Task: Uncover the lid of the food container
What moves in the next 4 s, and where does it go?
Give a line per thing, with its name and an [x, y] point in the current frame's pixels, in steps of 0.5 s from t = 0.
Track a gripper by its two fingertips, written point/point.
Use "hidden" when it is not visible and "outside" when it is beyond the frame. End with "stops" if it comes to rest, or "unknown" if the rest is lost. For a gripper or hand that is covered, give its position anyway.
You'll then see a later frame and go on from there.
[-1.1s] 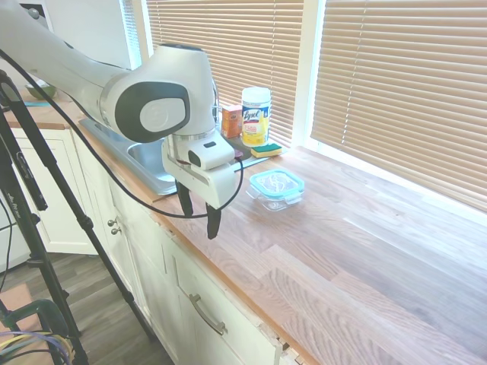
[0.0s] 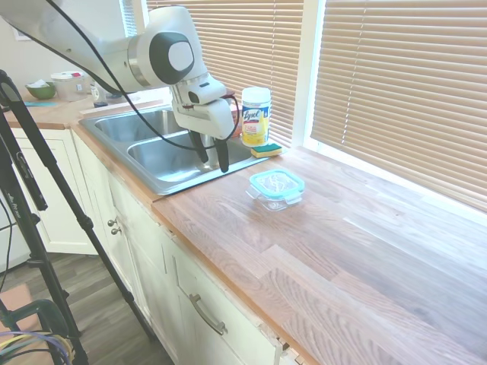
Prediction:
clear lid with blue rim: [277, 183] [277, 183] [277, 183] [277, 183] [277, 183] [277, 183] [278, 183] [283, 179] [290, 173]
gripper: [226, 167]/[208, 159] [242, 161]/[227, 160] [258, 167]/[247, 171] [269, 173]/[259, 180] [273, 173]/[263, 182] [267, 177]/[258, 184] [264, 175]/[260, 179] [263, 169]/[262, 170] [278, 154]/[278, 154]

